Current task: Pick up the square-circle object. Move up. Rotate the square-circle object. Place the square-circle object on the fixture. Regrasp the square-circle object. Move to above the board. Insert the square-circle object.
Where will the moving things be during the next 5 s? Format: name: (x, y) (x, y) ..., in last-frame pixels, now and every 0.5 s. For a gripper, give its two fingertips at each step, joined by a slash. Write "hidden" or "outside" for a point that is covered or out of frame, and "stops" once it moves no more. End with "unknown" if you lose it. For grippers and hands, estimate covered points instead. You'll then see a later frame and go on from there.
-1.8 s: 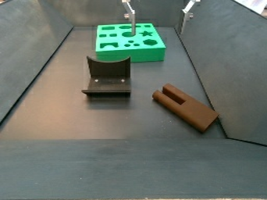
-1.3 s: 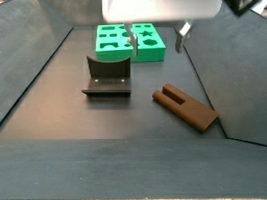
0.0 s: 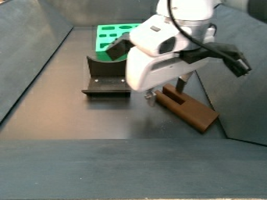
brown square-circle two-pronged object: (185, 108) (186, 111) (186, 112) (187, 111) (186, 109) (187, 106) (188, 99) (186, 84) (175, 63) stops
gripper: (154, 104)/(178, 92) (170, 110)/(192, 96) (175, 116)/(196, 101) (177, 115)/(190, 106) (179, 112)/(188, 106) (179, 112)/(188, 105) (181, 102)/(190, 96) (173, 86)/(183, 80) (165, 68)/(176, 63) (164, 67)/(178, 65) (163, 65)/(179, 67)

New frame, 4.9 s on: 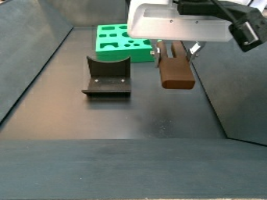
brown square-circle two-pronged object: (174, 63) (173, 64) (172, 65) (172, 64) (173, 64) (174, 64) (174, 64) (174, 64) (174, 63) (175, 63) (172, 72)
gripper: (163, 66)/(179, 66) (163, 64)/(179, 68) (164, 63)/(178, 69) (166, 62)/(176, 70) (168, 62)/(174, 71) (171, 62)/(171, 71) (173, 62)/(168, 70) (176, 63)/(166, 69) (177, 64)/(164, 67) (178, 66)/(163, 66) (177, 75)/(163, 75)

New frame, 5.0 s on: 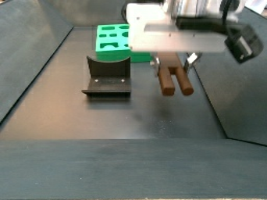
brown square-circle two-pronged object: (172, 72) (169, 86) (167, 92) (166, 94) stops
gripper: (177, 75)/(163, 75) (174, 89)/(160, 89) (180, 93)/(150, 93) (184, 79)/(152, 79) (188, 61)/(154, 62) (185, 62)/(156, 70) (180, 60)/(160, 73) (175, 58)/(166, 76) (169, 57)/(172, 77) (164, 57)/(179, 77) (159, 58)/(184, 76)

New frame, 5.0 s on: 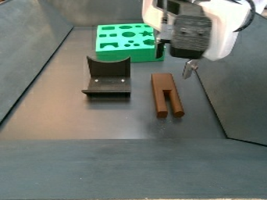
brown square-circle two-pronged object: (166, 94) (166, 94) (166, 94) (166, 94) (166, 94) (166, 94) (167, 91) (169, 84) (171, 71) (171, 55) (164, 38)
gripper: (159, 58)/(184, 76) (156, 60)/(187, 73) (154, 63)/(188, 70) (153, 65)/(188, 68) (153, 77)/(186, 78) (152, 89)/(183, 90) (159, 95)/(172, 96) (160, 84)/(174, 85) (161, 74)/(176, 75) (164, 56)/(180, 57) (168, 35)/(185, 37)

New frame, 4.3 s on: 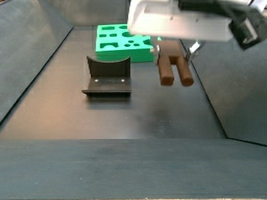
brown square-circle two-pronged object: (173, 62) (167, 45) (160, 28) (152, 15) (137, 16) (123, 17) (111, 19) (109, 26) (108, 42) (108, 60) (108, 62)
gripper: (162, 65)/(178, 66) (166, 45)/(183, 46) (161, 26)/(178, 28) (142, 18)/(157, 19) (126, 14)/(141, 16) (114, 15)/(129, 17) (100, 19)/(116, 21) (99, 18)/(115, 19) (101, 38)/(116, 38) (101, 63)/(115, 63) (101, 65)/(114, 65)

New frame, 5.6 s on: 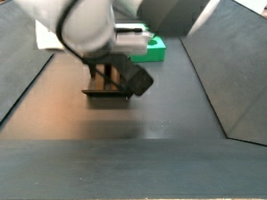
gripper: (90, 56)/(121, 56) (86, 32)/(120, 32) (101, 30)/(135, 29) (121, 30)/(155, 30) (136, 38)/(165, 42) (139, 39)/(163, 45) (141, 40)/(160, 47) (144, 42)/(155, 47) (146, 44)/(150, 45) (139, 44)/(139, 45) (129, 44)/(127, 45)

